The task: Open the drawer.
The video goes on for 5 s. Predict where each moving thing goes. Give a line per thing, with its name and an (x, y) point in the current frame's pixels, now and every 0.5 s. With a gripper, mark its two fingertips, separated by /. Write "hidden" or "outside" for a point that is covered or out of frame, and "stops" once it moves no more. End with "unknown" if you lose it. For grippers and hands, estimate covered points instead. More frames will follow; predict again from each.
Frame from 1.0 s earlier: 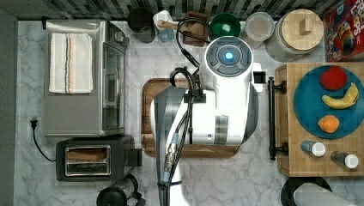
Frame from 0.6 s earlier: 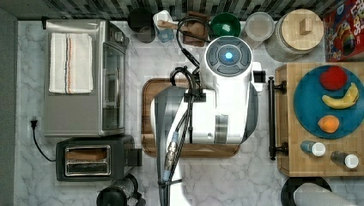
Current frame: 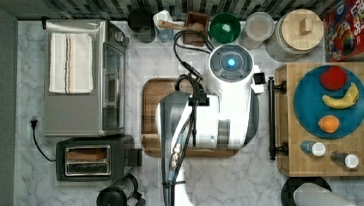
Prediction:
wooden drawer with black handle: (312, 119) (312, 119) (312, 119) (312, 119) (312, 119) (312, 119) (312, 119) (312, 119) (312, 119) (310, 119) (298, 119)
gripper: (230, 108)/(206, 92) (252, 114)/(224, 106) (277, 113)/(249, 110) (292, 110)/(263, 108) (283, 106)/(256, 105) (279, 100)/(254, 101) (283, 102)/(258, 102) (279, 107)/(255, 107) (277, 112)/(253, 110) (276, 112)/(252, 109) (263, 111)/(239, 108)

